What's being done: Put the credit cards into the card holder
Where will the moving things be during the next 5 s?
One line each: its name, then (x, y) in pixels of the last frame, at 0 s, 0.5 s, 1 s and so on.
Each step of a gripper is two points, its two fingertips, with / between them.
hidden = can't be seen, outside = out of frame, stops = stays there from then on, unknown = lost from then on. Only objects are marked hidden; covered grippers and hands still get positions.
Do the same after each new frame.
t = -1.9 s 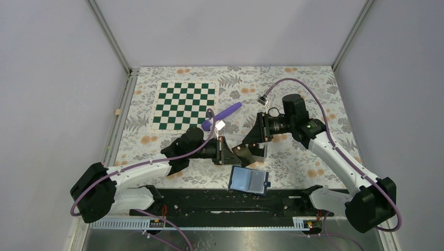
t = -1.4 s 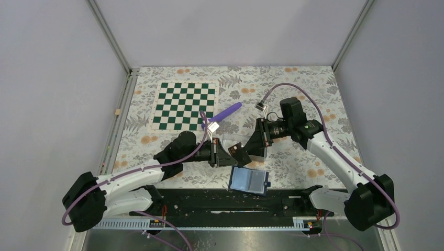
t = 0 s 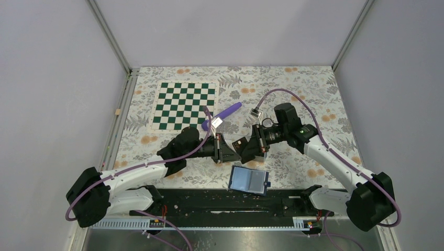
black credit card: (242, 148) (246, 147) (253, 145) (253, 142) (250, 139) (250, 135) (247, 136) (242, 140) (240, 144) (242, 148) (242, 148)
robot's left gripper: (241, 157)/(241, 157) (236, 152)/(239, 153) (230, 146)/(237, 149) (232, 147)/(239, 149) (245, 143)/(247, 143) (247, 139)/(247, 139) (248, 144)/(249, 145) (248, 148)/(248, 148) (238, 155)/(238, 155) stops
robot's right gripper: (241, 155)/(241, 155) (241, 152)/(241, 152) (251, 149)/(251, 149) (249, 142)/(249, 142) (246, 145)/(246, 145) (246, 142)/(246, 142) (245, 138)/(245, 138) (244, 136)/(248, 139) stops

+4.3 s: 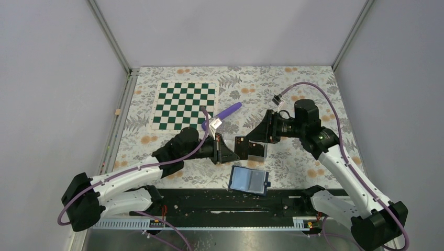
robot's right gripper: (246, 137)/(250, 138) (246, 137)/(250, 138) (247, 137)/(248, 138) (245, 141)/(249, 141) (246, 143)/(247, 143) (244, 149)/(248, 147) (243, 149)/(246, 145) (243, 150)/(244, 149) (242, 143)/(247, 141) stops

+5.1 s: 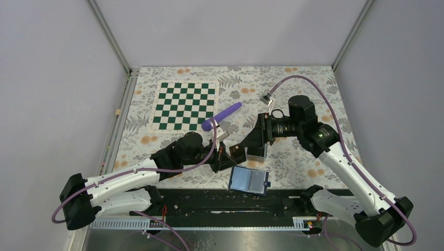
black credit card: (237, 154) (238, 155) (238, 155) (239, 156) (240, 158) (241, 160) (242, 163) (243, 164) (243, 157) (245, 157) (251, 152)
robot's left gripper: (237, 163)/(237, 164) (237, 164)/(237, 164) (237, 164)/(237, 164) (238, 165)/(238, 166) (239, 166)/(239, 166) (241, 171)/(241, 171) (241, 173)/(241, 173) (244, 174)/(244, 174) (244, 168)/(244, 168) stops
robot's right gripper: (240, 144)/(244, 141) (240, 143)/(246, 141) (241, 145)/(243, 144) (243, 148)/(246, 148) (241, 150)/(243, 149) (241, 155)/(243, 153) (241, 159)/(243, 157) (240, 159)/(241, 157) (245, 158)/(251, 154) (245, 153)/(248, 151) (246, 150)/(246, 150)

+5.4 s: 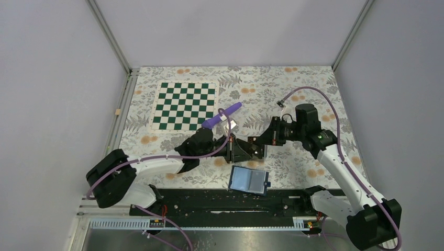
black credit card: (255, 147) (268, 140) (270, 140) (269, 142) (267, 146) (260, 150) (257, 149) (256, 148) (256, 153) (255, 173) (254, 173)
robot's left gripper: (251, 157)/(251, 157) (246, 156)/(247, 156) (245, 158)/(246, 158) (244, 155)/(247, 155) (244, 151)/(249, 151) (251, 143)/(252, 144) (254, 147)/(254, 147) (252, 145)/(252, 145) (240, 151)/(244, 151) (226, 175)/(231, 174) (231, 176)/(233, 175)
robot's right gripper: (257, 141)/(257, 141) (273, 132)/(273, 132) (273, 133)/(273, 133) (271, 135)/(271, 135) (268, 140)/(268, 140) (259, 144)/(259, 144) (258, 144)/(260, 145) (257, 148)/(258, 148) (257, 153)/(257, 153) (256, 173)/(256, 173) (257, 173)/(257, 173)

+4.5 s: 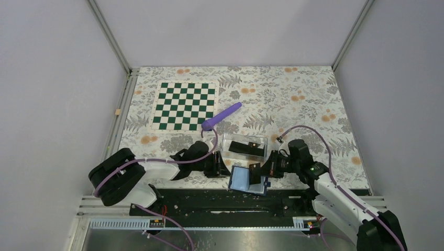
black credit card: (255, 173) (254, 173) (253, 172) (252, 173) (252, 176) (253, 180) (249, 180) (243, 179) stops
robot's left gripper: (226, 175)/(231, 174) (231, 176)/(234, 175) (231, 177)/(232, 176) (232, 177)/(232, 176) (233, 176)/(233, 176) (234, 176)/(234, 176) (235, 176)/(235, 176) (232, 175)/(232, 175) (231, 174)/(231, 174) (230, 174)/(231, 174) (236, 170)/(240, 169)
robot's right gripper: (256, 173)/(256, 173) (257, 174)/(257, 174) (252, 168)/(252, 168) (254, 172)/(254, 172) (253, 176)/(253, 176) (254, 181)/(254, 181) (250, 179)/(250, 179) (243, 179)/(243, 179) (242, 175)/(243, 176) (239, 171)/(248, 175) (243, 173)/(253, 176)

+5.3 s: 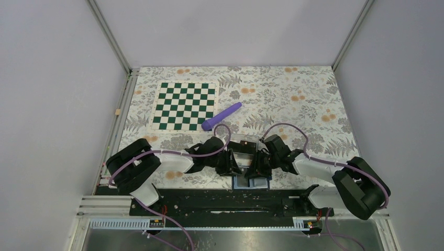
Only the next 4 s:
black credit card: (242, 178) (248, 179) (252, 178) (252, 178) (251, 178) (251, 178) hidden hidden hidden
blue card holder: (250, 178) (256, 179) (259, 179) (259, 179) (258, 178) (256, 178) (250, 178) (242, 178) (240, 178)
robot's left gripper: (238, 174)/(242, 173) (242, 173)/(243, 173) (250, 172)/(254, 171) (246, 174)/(252, 173) (243, 174)/(249, 174) (248, 175)/(250, 175) (240, 175)/(240, 175) (231, 171)/(236, 172) (246, 176)/(253, 177)
robot's right gripper: (245, 175)/(249, 177) (244, 175)/(249, 177) (250, 166)/(261, 169) (259, 172)/(264, 173) (257, 177)/(258, 177) (255, 176)/(256, 177) (255, 167)/(258, 167) (257, 169)/(260, 170) (257, 167)/(262, 168)

